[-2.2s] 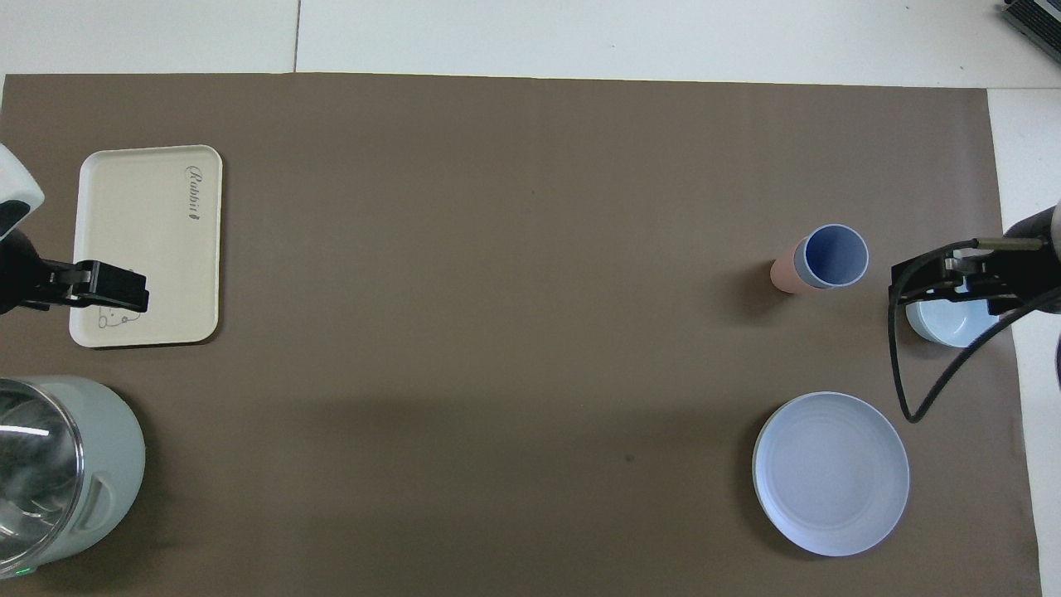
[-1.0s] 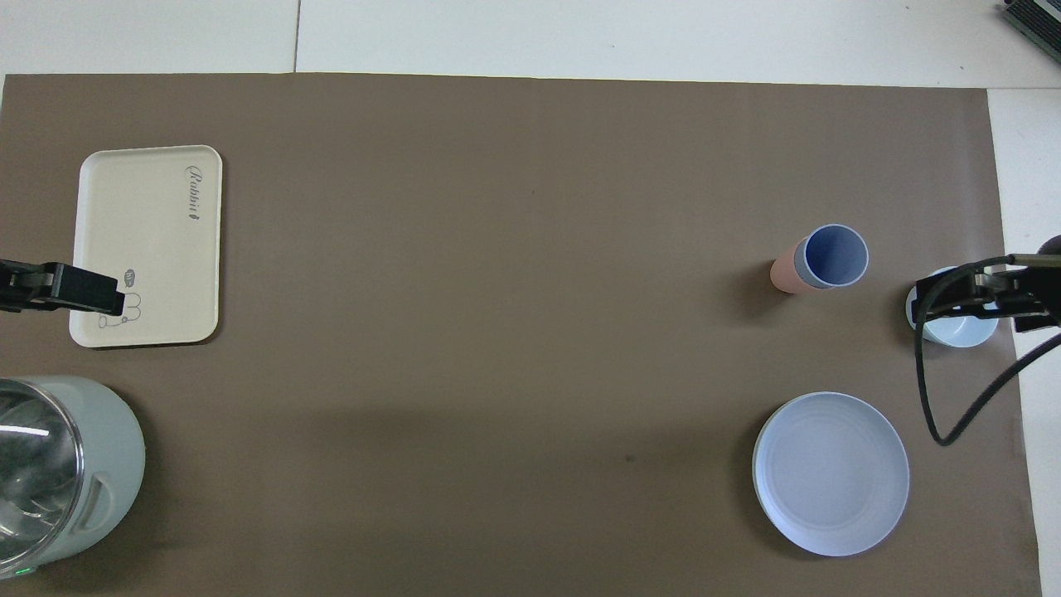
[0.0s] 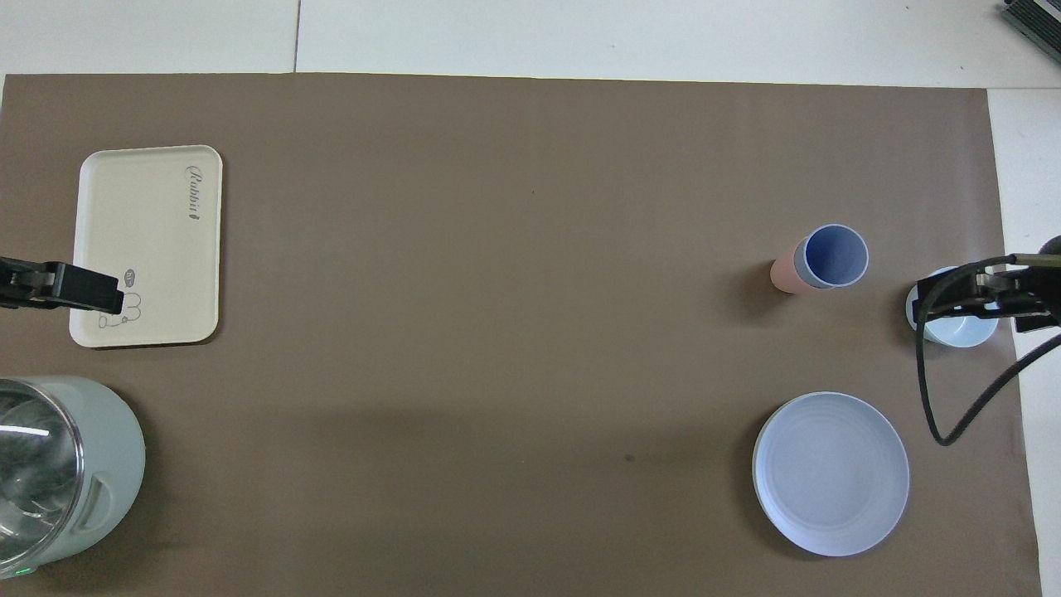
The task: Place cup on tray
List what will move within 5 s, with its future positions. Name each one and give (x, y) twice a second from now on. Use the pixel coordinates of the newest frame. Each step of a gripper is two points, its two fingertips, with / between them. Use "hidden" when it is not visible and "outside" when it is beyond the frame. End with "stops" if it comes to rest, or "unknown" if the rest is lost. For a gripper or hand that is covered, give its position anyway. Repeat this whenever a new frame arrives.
blue cup: (824, 260) (824, 260) (824, 260) (824, 260) (824, 260) (824, 260) (824, 260) (824, 260) (812, 261) (770, 259) (713, 256)
pink cup: (809, 267) (809, 267) (809, 267) (809, 267) (809, 267) (809, 267) (809, 267) (809, 267) (800, 269) (762, 269) (709, 267)
robot's left gripper: (118, 297)/(22, 293) (122, 293)/(26, 288) (133, 290)/(38, 284) (134, 288)/(39, 281) (137, 288)/(43, 282) (140, 289)/(46, 283) (140, 289)/(46, 282) (141, 289)/(48, 282) (149, 292)/(56, 284) (157, 293)/(64, 286) (244, 266)/(160, 291)
robot's right gripper: (1017, 320)/(920, 311) (1024, 303)/(930, 289) (1059, 267)/(987, 218) (990, 240)/(950, 178) (928, 244)/(908, 182) (882, 282)/(866, 226) (836, 300)/(823, 248) (814, 299)/(804, 246) (787, 292)/(781, 244) (757, 301)/(746, 254) (687, 304)/(675, 251)

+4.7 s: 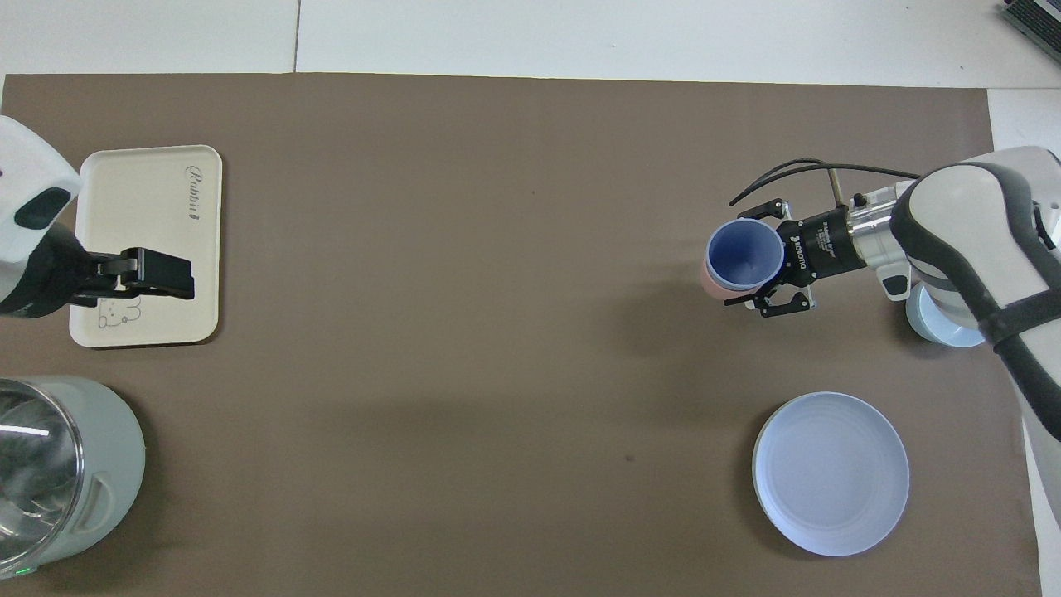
blue cup: (743, 257) (685, 255) (611, 277) (559, 292) (535, 301) (526, 302) (508, 291) (398, 244) (234, 221) (125, 217) (113, 228)
pink cup: (736, 267) (683, 267) (614, 292) (564, 305) (541, 313) (538, 315) (536, 314) (539, 310) (608, 293) (698, 284) (772, 287)
robot's left gripper: (184, 287)/(92, 295) (335, 241)/(259, 280) (472, 206)/(411, 266) (532, 231)/(483, 272) (516, 270)/(476, 294) (491, 295)/(480, 301) (474, 296)/(470, 298) (351, 251)/(347, 255) (169, 222)/(165, 224) (40, 218)/(37, 220) (91, 234)/(88, 236)
robot's right gripper: (726, 299)/(714, 250) (656, 312)/(646, 255) (611, 338)/(602, 275) (561, 345)/(557, 280) (543, 360)/(538, 298) (543, 360)/(538, 298) (541, 357)/(537, 294) (545, 355)/(540, 291) (594, 331)/(592, 271) (697, 319)/(694, 265) (767, 325)/(761, 275)

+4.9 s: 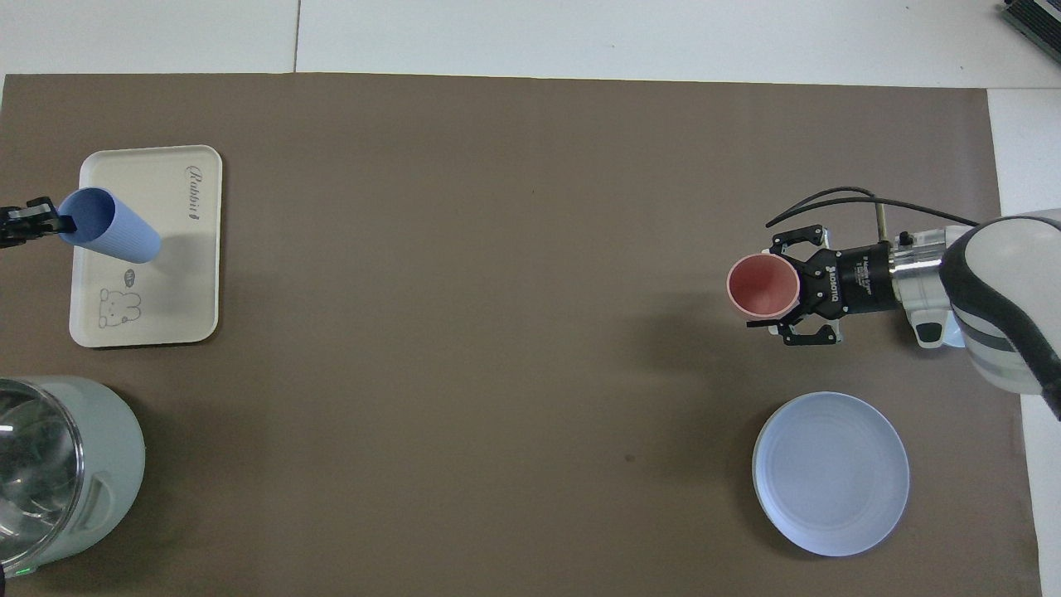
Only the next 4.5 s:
blue cup: (108, 224) (133, 242) stops
pink cup: (763, 287) (804, 288) (811, 287) (817, 291) stops
robot's left gripper: (82, 229)/(79, 230) (108, 218)/(82, 230) (117, 224)/(37, 225) (195, 315)/(113, 304) (188, 301)/(98, 295) (164, 291)/(71, 287) stops
robot's right gripper: (759, 324)/(753, 272) (786, 315)/(781, 268) (793, 312)/(789, 265) (797, 319)/(793, 271) (810, 323)/(807, 266) (832, 324)/(828, 267) (894, 325)/(879, 266) (910, 340)/(864, 291) (863, 310)/(790, 290) (911, 266)/(828, 251)

